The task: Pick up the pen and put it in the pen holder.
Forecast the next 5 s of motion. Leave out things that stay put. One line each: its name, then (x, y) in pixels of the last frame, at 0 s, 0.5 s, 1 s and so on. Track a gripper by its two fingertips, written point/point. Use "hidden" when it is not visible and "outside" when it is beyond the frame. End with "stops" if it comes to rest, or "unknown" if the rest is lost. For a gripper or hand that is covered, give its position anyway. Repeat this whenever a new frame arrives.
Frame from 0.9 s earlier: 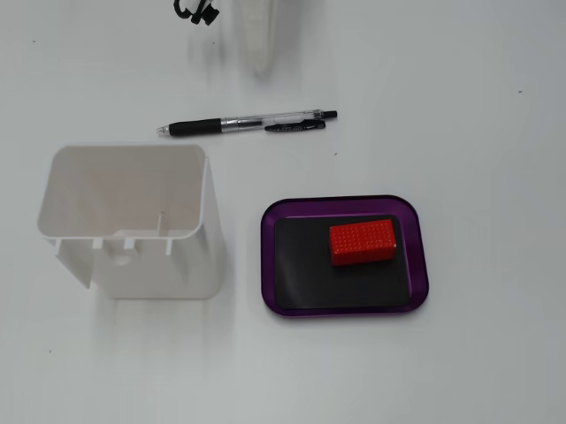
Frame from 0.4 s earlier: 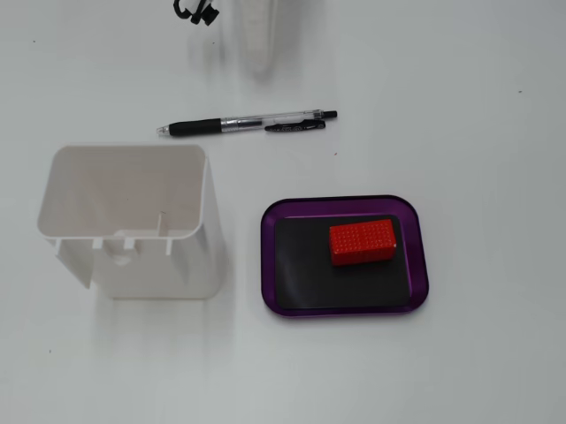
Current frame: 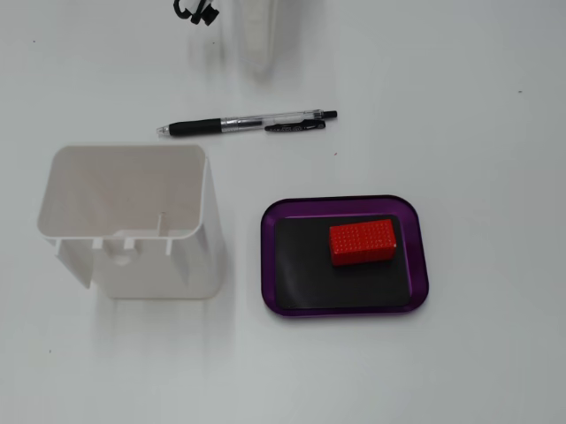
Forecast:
black and clear pen: (248, 123) (248, 123) (248, 123) (248, 123) (248, 123) (249, 116) (248, 106) (223, 69) (158, 31) (150, 188) (143, 204)
white robot gripper: (258, 69)/(262, 71) (258, 67)/(262, 69) (257, 89)/(259, 79) (255, 111)/(256, 89) (254, 136)/(255, 103) (256, 127)/(256, 106) (256, 116)/(256, 104) (245, 95)/(247, 84) outside (133, 223)/(166, 215) (128, 209)/(161, 201)

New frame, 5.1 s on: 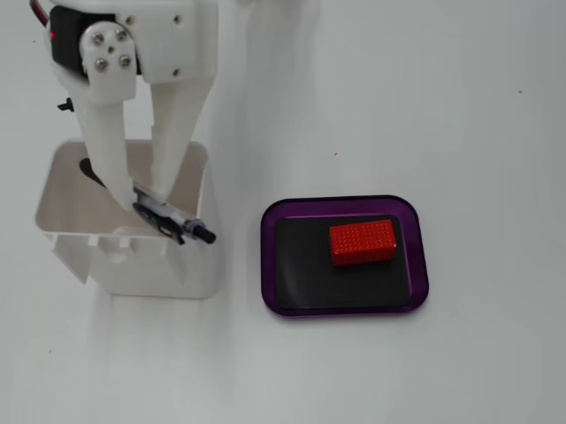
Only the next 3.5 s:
black and clear pen: (141, 200) (146, 227) stops
white robot gripper: (127, 206)/(160, 198) (126, 182)/(163, 173) outside outside (249, 83)/(254, 82) (254, 72)/(259, 73) stops

